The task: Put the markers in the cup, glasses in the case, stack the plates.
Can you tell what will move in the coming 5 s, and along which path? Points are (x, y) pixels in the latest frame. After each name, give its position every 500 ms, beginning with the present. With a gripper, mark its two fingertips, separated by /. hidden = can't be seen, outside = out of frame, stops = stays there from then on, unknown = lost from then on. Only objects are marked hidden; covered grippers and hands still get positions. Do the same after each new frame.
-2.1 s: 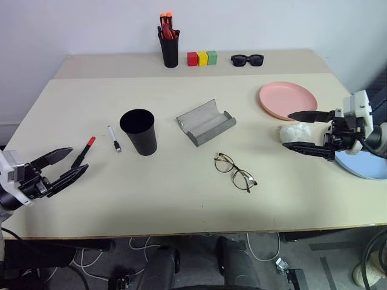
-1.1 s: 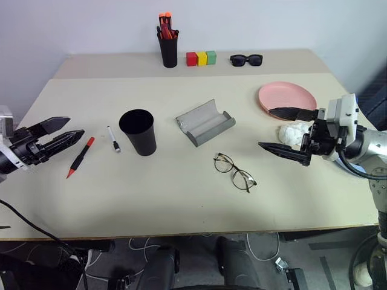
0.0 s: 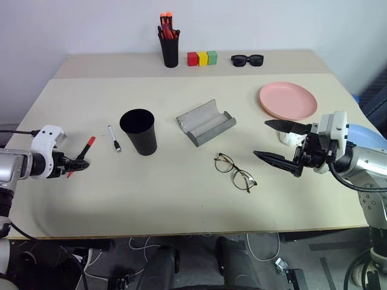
red and black marker: (80, 158) (70, 148) (96, 83) (130, 76) (149, 128) (144, 125) (144, 125) (144, 125) (144, 125) (144, 125) (148, 124)
white marker with black cap: (114, 139) (114, 139) (118, 138) (115, 138) (115, 138) (115, 138) (115, 138) (115, 138) (115, 138) (107, 138) (73, 59)
left gripper: (86, 163)/(90, 164) (67, 153)/(69, 155) (98, 93)/(101, 96) (134, 89)/(138, 92) (131, 88)/(145, 100) (85, 61)/(104, 63) (91, 115)/(106, 113) (109, 139)/(118, 140) (116, 144)/(124, 145) (108, 145)/(111, 147) (82, 82)/(86, 83)
right gripper: (264, 122)/(253, 152) (267, 123)/(255, 152) (267, 119)/(254, 149) stops

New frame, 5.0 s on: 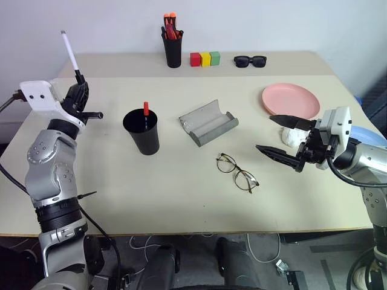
white marker with black cap: (73, 59) (98, 62) (120, 73) (135, 92) (138, 134) (138, 134) hidden hidden hidden (138, 134) (138, 133)
left gripper: (82, 82)/(86, 83) (105, 86)/(109, 88) (125, 97)/(129, 99) (135, 105)/(143, 108) (129, 102)/(152, 113) (142, 101)/(159, 114) (158, 101)/(174, 115) (179, 110)/(196, 122) (200, 121)/(218, 130) (214, 128)/(230, 134) (222, 137)/(225, 139)
right gripper: (269, 117)/(255, 146) (269, 117)/(257, 146) (269, 117)/(260, 146) (268, 117)/(261, 146) (268, 118)/(260, 146) (265, 119)/(254, 145) (268, 108)/(251, 130) stops

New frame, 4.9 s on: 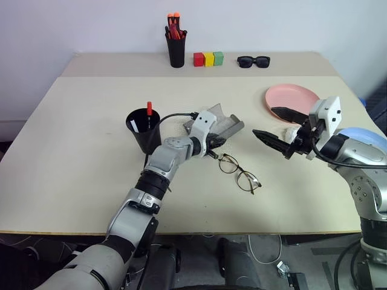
red and black marker: (148, 124) (148, 124) (140, 120) (138, 124) (140, 129) stops
black cup: (144, 131) (143, 131) (138, 128) (136, 131) (134, 133) stops
gray glasses case: (213, 126) (208, 119) (198, 130) (202, 135) (198, 148) (193, 162) (187, 178) (185, 186) stops
left gripper: (223, 138)/(226, 141) (215, 132)/(218, 134) (196, 143)/(199, 146) (198, 151)/(201, 154) (192, 165)/(196, 168) (186, 179)/(189, 183) (178, 195)/(181, 199) (179, 187)/(178, 209) (160, 160)/(159, 189) (138, 152)/(136, 183) (126, 147)/(125, 179)
right gripper: (271, 108)/(252, 130) (272, 112)/(253, 133) (272, 111)/(253, 133) (271, 111)/(253, 133) (271, 109)/(253, 131) (271, 108)/(253, 130) (271, 108)/(253, 130) (270, 110)/(252, 133) (250, 136)/(236, 159) (238, 151)/(224, 169) (243, 160)/(233, 172)

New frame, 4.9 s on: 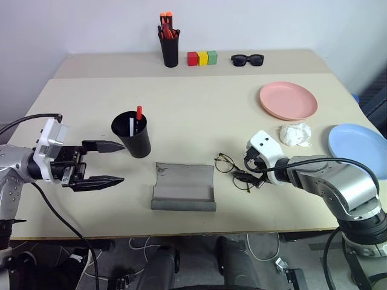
round-framed eyeglasses: (236, 172) (240, 170) (216, 162) (191, 154) (183, 181) (182, 183) (185, 189) (187, 192) stops
left gripper: (126, 147)/(125, 179) (129, 147)/(128, 179) (111, 144)/(112, 173) (94, 140)/(95, 168) (95, 140)/(96, 168) (97, 139)/(97, 167) (99, 138)/(99, 166) (100, 137)/(100, 165) (102, 135)/(102, 163) (111, 137)/(111, 165) (136, 141)/(136, 168)
right gripper: (244, 158)/(232, 173) (239, 166)/(237, 169) (216, 156)/(215, 160) (193, 147)/(192, 150) (185, 174)/(184, 177) (184, 175)/(182, 178) (186, 181)/(185, 184) (187, 174)/(183, 193) (190, 137)/(181, 159) (196, 138)/(193, 144) (214, 135)/(207, 155)

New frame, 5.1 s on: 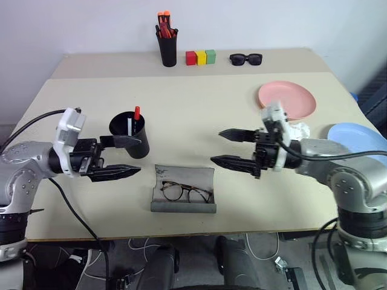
gray glasses case: (184, 189) (184, 189) (184, 189) (184, 190) (184, 196) (184, 201) stops
blue plate: (363, 151) (363, 151) (363, 151) (363, 151) (363, 151) (363, 151) (363, 151) (363, 151) (371, 149) (319, 92) (282, 98)
left gripper: (141, 141)/(141, 169) (177, 149)/(178, 156) (198, 152)/(198, 153) (184, 163)/(184, 165) (181, 179)/(182, 182) (180, 195)/(180, 198) (182, 138)/(184, 158) (187, 130)/(190, 158) (186, 127)/(191, 155) (161, 93)/(174, 112) (168, 111)/(179, 134)
right gripper: (218, 134)/(210, 158) (233, 137)/(226, 164) (233, 135)/(226, 161) (231, 135)/(223, 162) (232, 134)/(223, 161) (234, 132)/(224, 159) (275, 124)/(258, 144) (339, 144)/(321, 159) (347, 138)/(343, 149) (299, 98)/(294, 105) (270, 98)/(255, 107)

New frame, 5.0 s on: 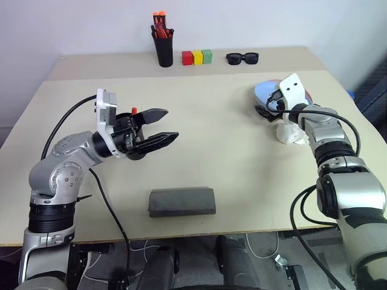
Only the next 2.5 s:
crumpled white tissue: (292, 132) (290, 132) (289, 123) (290, 85) (275, 103) (279, 104)
left gripper: (168, 111)/(179, 134) (177, 124)/(189, 149) (190, 120)/(209, 144) (184, 123)/(204, 143) (184, 123)/(204, 143) (181, 136)/(200, 157)
right gripper: (270, 98)/(255, 107) (300, 116)/(280, 125) (289, 115)/(275, 122) (293, 78)/(283, 83) (279, 92)/(264, 100) (266, 96)/(250, 111)

